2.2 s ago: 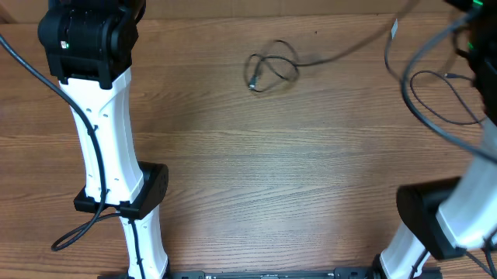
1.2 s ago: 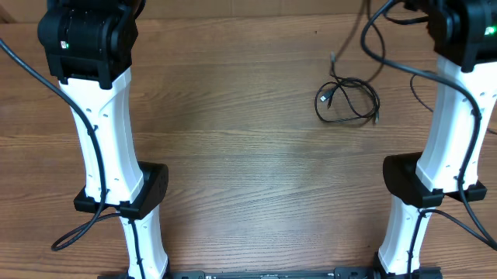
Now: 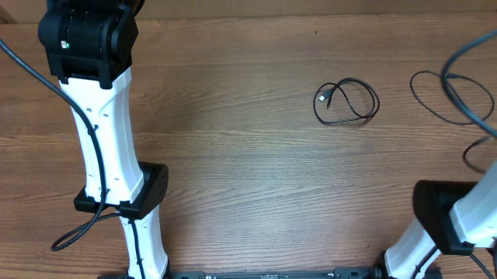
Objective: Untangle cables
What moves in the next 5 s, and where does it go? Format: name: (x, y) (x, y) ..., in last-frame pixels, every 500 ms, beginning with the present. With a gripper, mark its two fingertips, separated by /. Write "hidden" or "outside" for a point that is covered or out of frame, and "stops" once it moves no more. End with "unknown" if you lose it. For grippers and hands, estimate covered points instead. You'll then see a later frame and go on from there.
long black cable: (483, 146) (472, 149) (471, 159) (473, 168) (471, 176) (466, 183) stops
single-loop black cable: (455, 100) (455, 100) (455, 100) (455, 100) (455, 100) (455, 100) (455, 100) (455, 100) (455, 100) (454, 98) (446, 80)
robot's right gripper: outside outside outside outside outside outside outside (484, 99)/outside (489, 106)/(495, 141) (470, 98)/(476, 131) (476, 63)/(483, 93)

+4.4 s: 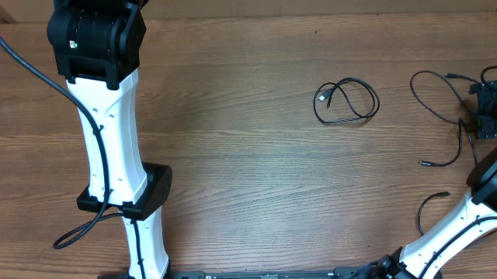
coiled black USB cable: (346, 101) (346, 101) (346, 101) (346, 101) (346, 101) (346, 101) (346, 101) (346, 101) (348, 100) (376, 97) (407, 99)
single-loop black cable: (455, 100) (447, 82) (440, 65) stops
robot's right gripper: (468, 101)/(475, 134) (477, 68)/(484, 98) (459, 48)/(467, 75) outside/(479, 22) (369, 47)/(405, 63) (345, 93)/(380, 105) (280, 104)/(314, 98) (284, 113)/(315, 110) (272, 121)/(302, 114) (316, 108)/(348, 104) (337, 96)/(370, 99)

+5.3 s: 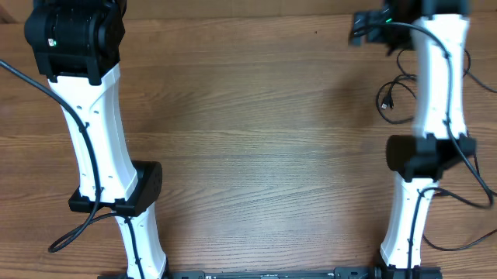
robot's left gripper: outside outside outside outside (105, 0)/outside stops
robot's right gripper: (353, 46)/(393, 46) (465, 41)/outside (397, 117)/(444, 128) (389, 115)/(432, 125) (390, 104)/(434, 114) (390, 107)/(433, 116) (383, 113)/(426, 122) (386, 123)/(435, 122) (366, 148)/(408, 147) (366, 159)/(410, 158) (367, 159)/(411, 158)

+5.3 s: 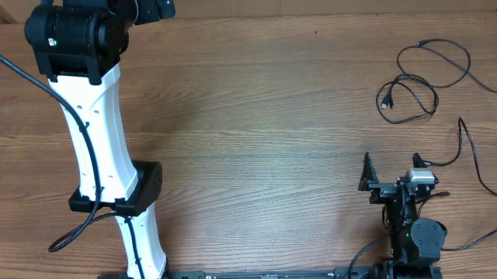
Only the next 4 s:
robot's left gripper: (106, 1)/outside (103, 12)/outside (35, 17)/outside (77, 104)/(126, 87) (126, 146)/(172, 149) (141, 166)/(182, 170) (136, 165)/(178, 167) stops

